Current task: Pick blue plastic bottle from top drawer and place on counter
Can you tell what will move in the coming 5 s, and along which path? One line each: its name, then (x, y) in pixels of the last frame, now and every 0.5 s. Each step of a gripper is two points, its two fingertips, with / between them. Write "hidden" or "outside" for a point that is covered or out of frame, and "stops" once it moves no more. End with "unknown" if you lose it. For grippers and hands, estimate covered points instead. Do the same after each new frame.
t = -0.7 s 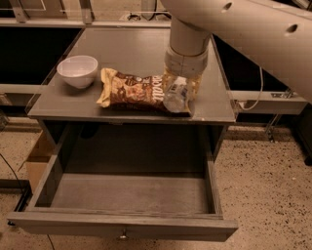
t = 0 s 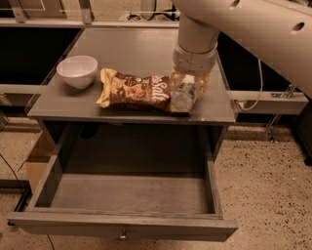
clear plastic bottle with blue label: (186, 91) (191, 84) (196, 76) (197, 68) (193, 58) (189, 52) (186, 51) (181, 49) (169, 47) (166, 52) (164, 59)
robot gripper with yellow fingers: (172, 89)/(201, 97) (178, 81)/(206, 90) (183, 74)/(211, 82) (185, 66)/(212, 74) (180, 57)/(206, 65) (176, 51)/(201, 58) (175, 50)/(199, 57) (170, 48)/(193, 55) (158, 46)/(180, 53) (156, 51)/(178, 57) (153, 57)/(175, 63)

